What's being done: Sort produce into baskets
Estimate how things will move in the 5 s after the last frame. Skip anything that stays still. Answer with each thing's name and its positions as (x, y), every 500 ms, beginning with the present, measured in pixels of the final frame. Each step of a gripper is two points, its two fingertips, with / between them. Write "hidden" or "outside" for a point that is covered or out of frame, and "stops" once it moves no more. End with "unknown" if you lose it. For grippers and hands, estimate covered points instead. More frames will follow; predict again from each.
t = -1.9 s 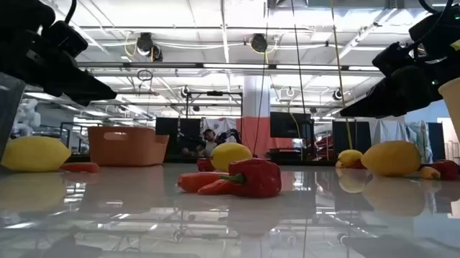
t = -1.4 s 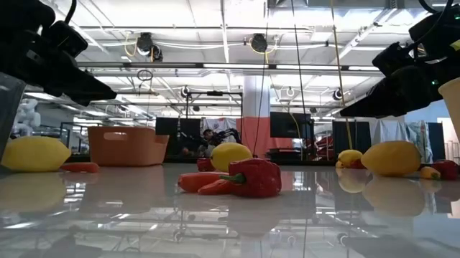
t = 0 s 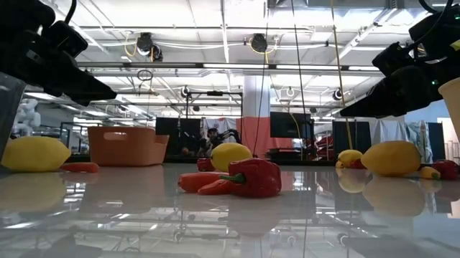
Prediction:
robot's left gripper: (114, 97)/(108, 92) (114, 97)/(108, 92) (114, 97)/(108, 93) (114, 97)/(108, 92) (114, 97)/(108, 92) (118, 87)/(112, 80) (123, 55)/(117, 42) (162, 43)/(158, 35) (157, 82)/(150, 73) (67, 119)/(57, 111) (45, 148)/(28, 145)
robot's right gripper: (339, 114)/(339, 114) (339, 114)/(339, 114) (339, 114)/(339, 114) (339, 114)/(339, 114) (338, 111)/(338, 111) (332, 55)/(332, 55) (304, 17)/(304, 17) (268, 6)/(268, 6) (270, 31)/(270, 31) stops

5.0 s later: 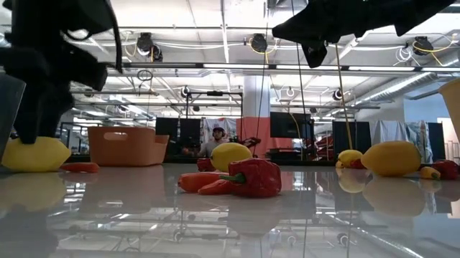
yellow lemon: (35, 154) (37, 154) (39, 147) (95, 98) (129, 89) (134, 123) hidden hidden hidden hidden hidden
robot's left gripper: (45, 148)/(28, 145) (41, 163)/(27, 161) (43, 153)/(34, 149) (122, 63)/(127, 53) (126, 96)/(133, 95) (131, 120)/(139, 122) (137, 111)/(146, 113) (183, 99)/(191, 95) (228, 117)/(237, 116) (240, 139)/(248, 141) (235, 153)/(243, 156)
robot's right gripper: (270, 33)/(270, 33) (270, 35)/(270, 35) (270, 35)/(270, 35) (269, 33)/(269, 33) (269, 32)/(269, 32) (272, 22)/(272, 22) (276, 13)/(276, 13) (276, 12)/(276, 12) (277, 10)/(277, 10) outside (283, 4)/(283, 4)

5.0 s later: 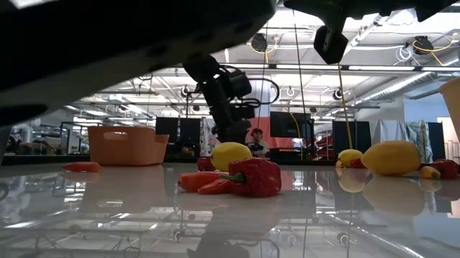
robot's left gripper: (235, 153)/(243, 156) (231, 154)/(237, 157) (207, 102)/(212, 100) (141, 86)/(145, 84) (127, 115)/(135, 115) (131, 115)/(141, 112) (175, 91)/(178, 72) (204, 56)/(197, 30) (174, 79)/(168, 53) (127, 76)/(117, 50) (112, 72)/(112, 47)
robot's right gripper: (283, 4)/(283, 4) (283, 4)/(283, 4) (282, 6)/(282, 6) (280, 11)/(280, 11) (277, 12)/(277, 12) (277, 11)/(277, 11) (323, 34)/(323, 34) (375, 75)/(375, 76) (393, 105)/(381, 109) (388, 137)/(372, 134) (400, 165)/(386, 160)

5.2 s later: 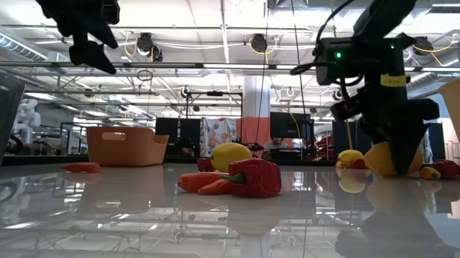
large dark yellow lemon: (393, 158) (370, 142) (283, 89) (194, 74) (139, 85) (137, 106) hidden hidden hidden hidden hidden
robot's left gripper: (115, 72)/(116, 47) (119, 66)/(120, 39) (113, 59)/(114, 34) (119, 52)/(117, 26) (99, 66)/(96, 41) (88, 74)/(86, 51) (90, 74)/(88, 53) (98, 70)/(97, 49) (123, 52)/(123, 27) (145, 62)/(155, 41) (179, 69)/(192, 47)
robot's right gripper: (401, 176)/(387, 170) (391, 169)/(383, 166) (255, 84)/(262, 95) (155, 62)/(169, 77) (121, 81)/(137, 93) (123, 99)/(140, 111) (121, 80)/(136, 107) (201, 84)/(218, 100) (283, 96)/(295, 97) (330, 127)/(337, 126) (342, 145)/(345, 143)

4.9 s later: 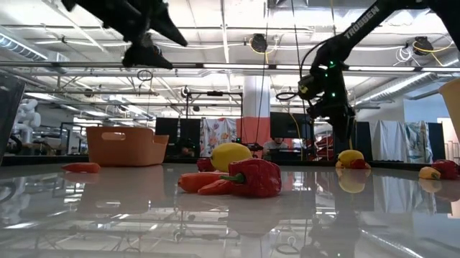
yellow lemon: (351, 158) (351, 158) (351, 158) (351, 158) (351, 158) (351, 158) (351, 158) (351, 158) (354, 158) (333, 140) (270, 120)
robot's left gripper: (174, 67)/(187, 45) (182, 78)/(195, 54) (182, 78)/(194, 53) (182, 77)/(194, 52) (182, 77)/(194, 52) (181, 78)/(194, 52) (179, 80)/(192, 55) (180, 79)/(192, 54) (180, 77)/(192, 51) (179, 76)/(191, 50) (131, 81)/(145, 64)
robot's right gripper: (342, 144)/(346, 142) (345, 152)/(344, 150) (353, 160)/(351, 157) (351, 161)/(350, 156) (353, 161)/(355, 156) (345, 154)/(349, 151) (344, 155)/(351, 152) (345, 159)/(352, 156) (348, 158)/(352, 157) (340, 140)/(344, 139) (239, 98)/(244, 105)

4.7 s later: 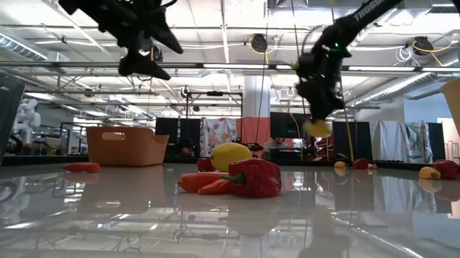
yellow lemon: (318, 128) (239, 114) (160, 100) hidden hidden hidden hidden hidden hidden hidden hidden
yellow lemon: (231, 157) (231, 157) (231, 157) (231, 157) (231, 157) (231, 157) (231, 157) (231, 157) (231, 157) (232, 157) (212, 143)
robot's left gripper: (169, 78)/(181, 53) (115, 84)/(129, 68) (106, 88)/(118, 75) (103, 89)/(115, 76) (126, 79)/(138, 62) (183, 80)/(183, 58) (233, 106)/(242, 88) (243, 126)/(262, 119) (226, 153)/(239, 156) (228, 161)/(238, 166) (229, 163)/(236, 165)
robot's right gripper: (309, 123)/(314, 126) (193, 63)/(199, 73) (141, 78)/(149, 89) (140, 102)/(152, 117) (190, 82)/(198, 99) (270, 40)/(274, 53) outside outside outside outside outside

